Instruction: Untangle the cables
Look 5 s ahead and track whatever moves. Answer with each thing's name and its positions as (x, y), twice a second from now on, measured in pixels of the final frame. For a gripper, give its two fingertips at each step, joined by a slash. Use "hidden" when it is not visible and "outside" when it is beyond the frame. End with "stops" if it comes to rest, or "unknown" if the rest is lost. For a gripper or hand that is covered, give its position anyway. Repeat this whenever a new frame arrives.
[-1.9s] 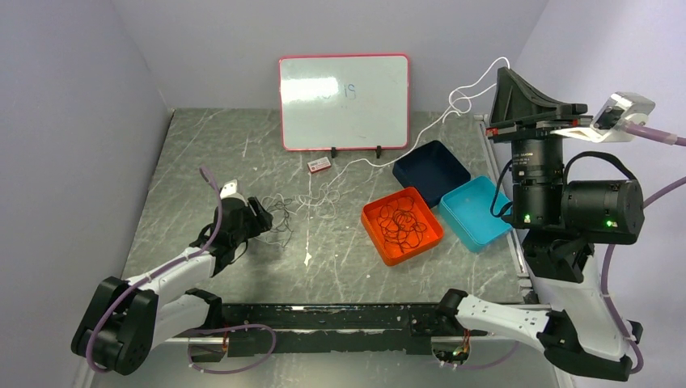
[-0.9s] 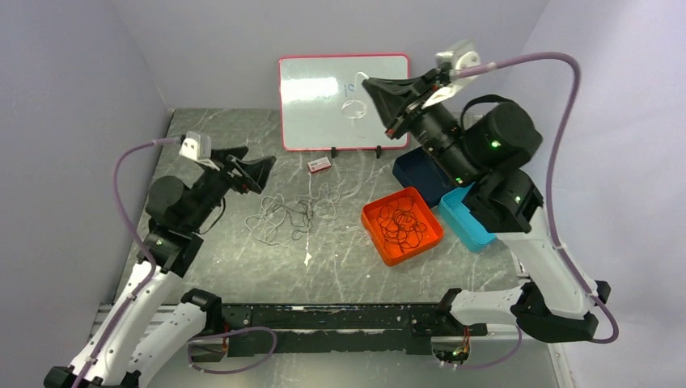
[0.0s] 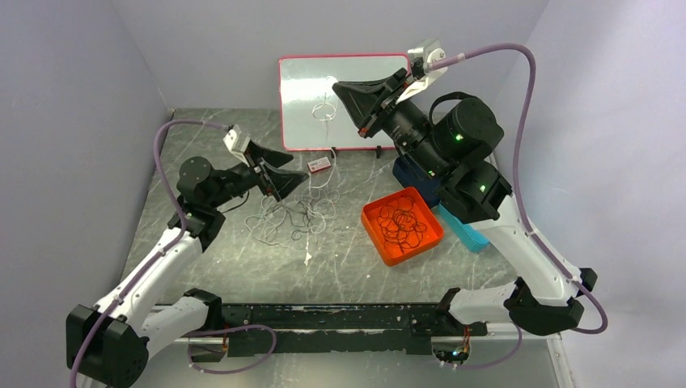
white cable: (325, 134) (325, 131) (323, 131) (318, 136) (312, 141) (306, 145) (302, 143) (299, 142) (299, 142) (303, 140) (306, 138)
robot's left gripper: (293, 157)/(307, 175) (317, 165)/(329, 184) (328, 175)/(329, 177) (299, 121)/(300, 121) (293, 76)/(294, 77) (295, 80)/(296, 80) (300, 76)/(300, 76) (303, 79)/(304, 79) (304, 78)/(305, 79) (308, 82)/(309, 82) (311, 86)/(312, 87)
robot's right gripper: (335, 83)/(335, 83) (333, 79)/(333, 79) (336, 87)/(336, 87) (373, 113)/(373, 113) (362, 158)/(362, 158) (358, 176)/(359, 176) (314, 177)/(317, 174) (297, 171)/(309, 159) (286, 162)/(302, 145) (280, 157)/(297, 141) (284, 137)/(288, 134)

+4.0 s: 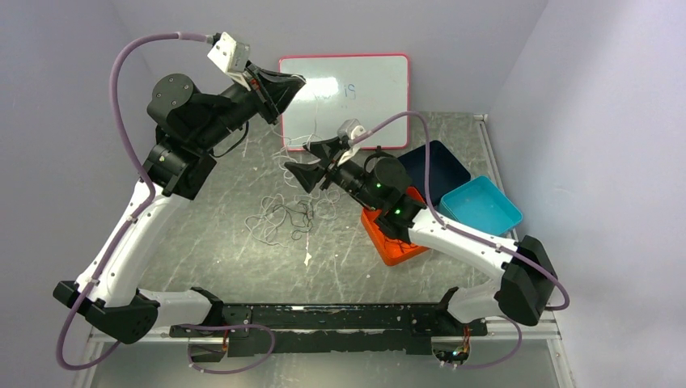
white cable: (299, 143) (303, 140) (307, 138) (329, 145) (385, 134) (416, 137) (432, 146) (428, 160) (427, 168) stops
robot's left gripper: (305, 78)/(305, 79) (308, 82)/(309, 83) (311, 87)/(312, 87) (286, 91)/(305, 100) (288, 118)/(313, 131) (283, 159)/(307, 168) (281, 177)/(304, 183) (276, 181)/(301, 187) (274, 183)/(299, 188) (274, 183)/(299, 188) (267, 196)/(292, 196)
robot's right gripper: (286, 162)/(302, 144) (279, 155)/(296, 139) (284, 136)/(287, 134) (308, 138)/(308, 138) (377, 132)/(377, 132) (420, 128)/(420, 128) (430, 135)/(430, 135) (424, 161)/(425, 161) (420, 169)/(427, 173) (430, 150)/(444, 158) (406, 141)/(422, 144)

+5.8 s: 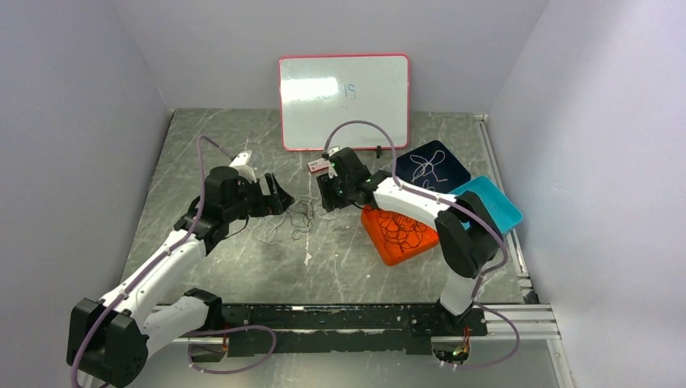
white cable: (326, 206) (326, 206) (326, 206) (326, 201) (327, 184) (320, 172) (314, 173) (315, 182) stops
robot's left gripper: (270, 200)/(293, 198) (271, 197)/(294, 197) (271, 197)/(294, 197) (270, 194)/(293, 195) (271, 174)/(294, 182) (290, 150)/(306, 169) (309, 163)/(311, 167) stops
robot's right gripper: (323, 206)/(337, 200) (329, 207)/(335, 204) (332, 203)/(332, 203) (333, 181)/(333, 181) (333, 146)/(333, 146) (324, 138)/(324, 138) (317, 138)/(317, 138) (319, 147)/(327, 145) (312, 153)/(324, 152) (303, 148)/(313, 150) (304, 149)/(305, 149)

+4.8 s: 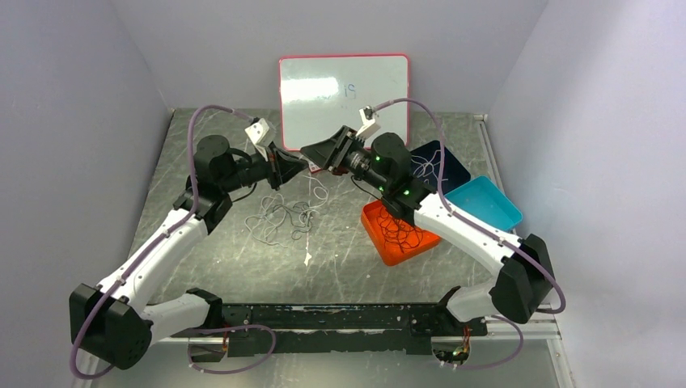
white cable: (314, 182) (314, 179) (315, 163) (326, 152) (337, 142) (366, 124) (417, 132) (432, 147) (444, 161) (437, 169) (434, 174)
robot's left gripper: (308, 164)/(309, 164) (308, 168)/(310, 171) (317, 162)/(327, 176) (333, 185)/(337, 190) (332, 208)/(334, 210) (328, 219)/(330, 221) (325, 217)/(328, 220) (313, 191)/(323, 198) (295, 189)/(312, 198) stops
robot's right gripper: (302, 149)/(308, 151) (304, 148)/(304, 148) (306, 140)/(306, 140) (308, 131)/(308, 131) (320, 120)/(320, 120) (366, 88)/(366, 88) (413, 83)/(413, 83) (461, 89)/(461, 89) (464, 103)/(465, 103) (438, 139)/(438, 139) (429, 162)/(430, 162)

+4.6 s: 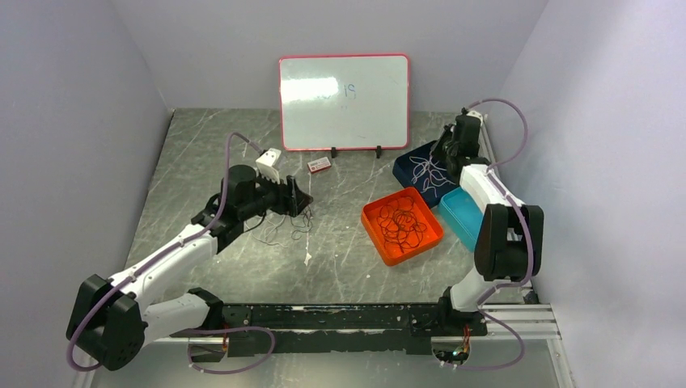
white cable: (272, 219) (272, 219) (272, 219) (272, 219) (272, 219) (272, 219) (272, 218) (273, 211) (278, 171) (283, 167) (276, 165)
black cable: (299, 218) (299, 218) (299, 218) (299, 218) (299, 218) (299, 218) (299, 218) (301, 216) (309, 205) stops
robot's left gripper: (296, 191)/(313, 199) (298, 190)/(314, 198) (297, 189)/(313, 197) (269, 189)/(289, 189) (240, 197)/(261, 192) (236, 208)/(257, 203) (231, 208)/(252, 203) (229, 207)/(251, 202) (222, 183)/(246, 180) (247, 158)/(274, 172) (268, 144)/(294, 164)
robot's right gripper: (434, 148)/(434, 148) (426, 165)/(431, 168) (431, 141)/(450, 150) (394, 133)/(415, 136) (316, 165)/(333, 160) (278, 199)/(288, 194) (277, 201)/(284, 198) (281, 200)/(281, 200) (276, 151)/(276, 151) (276, 145)/(276, 145) (273, 151)/(273, 151)

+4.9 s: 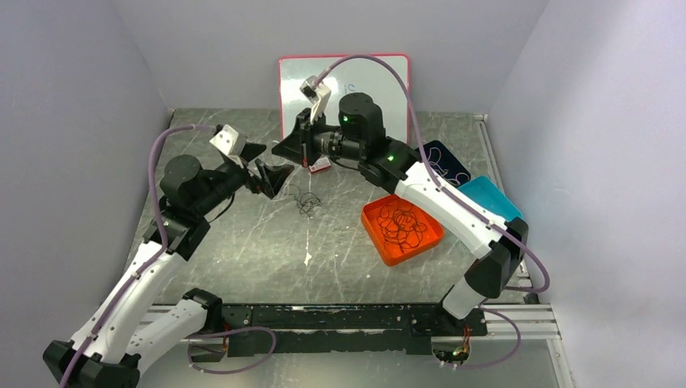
white cable: (277, 165) (275, 162) (279, 160) (291, 161) (313, 156) (369, 148) (397, 147) (417, 148) (428, 136) (436, 123) (438, 117)
robot's left gripper: (266, 146)/(292, 165) (279, 155)/(295, 166) (283, 179)/(290, 183) (282, 188)/(286, 190) (278, 186)/(287, 188) (274, 192)/(285, 194) (269, 189)/(285, 192) stops
robot's right gripper: (273, 150)/(273, 150) (272, 155)/(272, 155) (296, 130)/(296, 129) (318, 118)/(318, 118) (354, 111)/(354, 111) (387, 100)/(387, 100) (438, 102)/(438, 103) (436, 92)/(437, 92) (455, 62)/(456, 62) (460, 52)/(460, 52) (468, 41)/(468, 41)

